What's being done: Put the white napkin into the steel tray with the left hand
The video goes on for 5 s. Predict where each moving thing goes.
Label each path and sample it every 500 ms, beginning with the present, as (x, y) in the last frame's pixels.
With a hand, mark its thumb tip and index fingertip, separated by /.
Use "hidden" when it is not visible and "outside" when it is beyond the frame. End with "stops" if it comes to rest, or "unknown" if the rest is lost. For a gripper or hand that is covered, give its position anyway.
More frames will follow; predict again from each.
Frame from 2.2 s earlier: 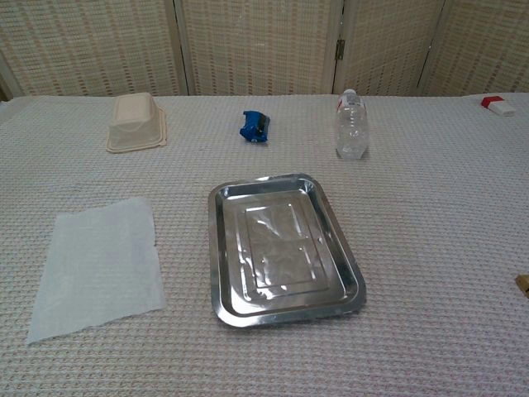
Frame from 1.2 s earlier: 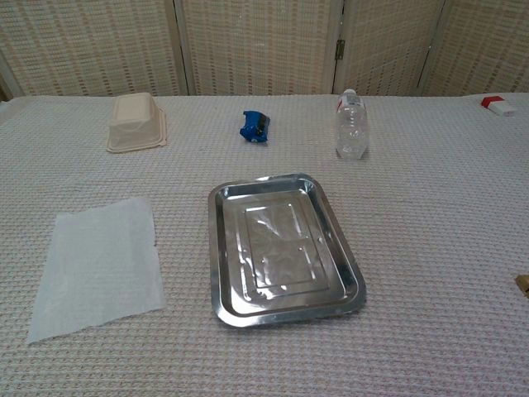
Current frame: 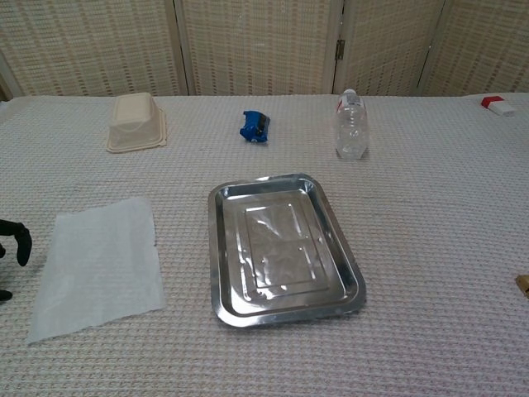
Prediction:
white napkin: (100, 266) (100, 266) (103, 262) (90, 242) (81, 211) (123, 163) (217, 168) (261, 208) (254, 239) (265, 249) (273, 246)
left robot hand: (11, 295)/(22, 264) (37, 283)/(45, 254) (50, 255)/(61, 248) (43, 214)/(55, 214) (43, 166)/(54, 168) (100, 108)/(110, 110) (201, 111)/(210, 114) (228, 155)/(237, 161) (203, 202)/(211, 213) (215, 220)/(222, 232) (223, 228)/(239, 210)

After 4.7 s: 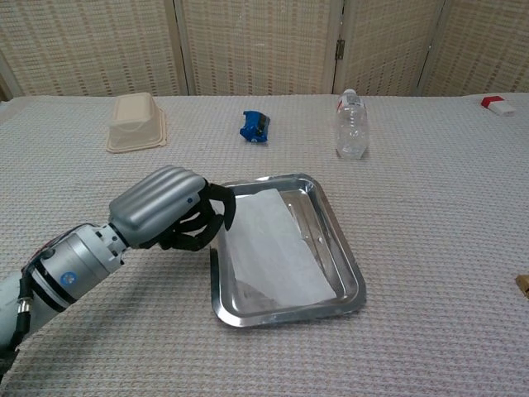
left robot hand: (221, 217)/(227, 229) (224, 236)/(247, 198) (225, 231)/(255, 175) (216, 229)/(256, 170) (190, 215)/(236, 156) (181, 216)/(214, 218) (187, 242)/(224, 244) (192, 262)/(229, 265) (197, 271)/(232, 277) (213, 273)/(246, 278) (213, 268)/(247, 272)

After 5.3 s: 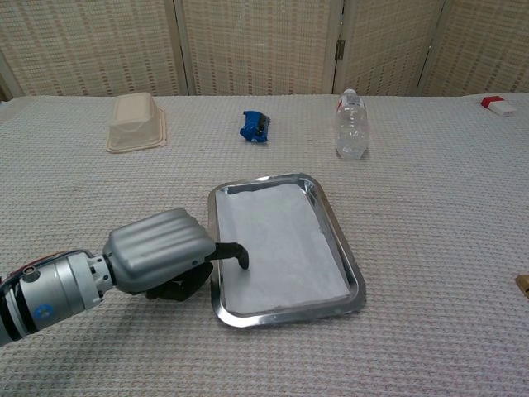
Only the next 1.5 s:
left robot hand: (210, 265)/(245, 268) (202, 246)/(242, 246) (73, 184)/(129, 169) outside

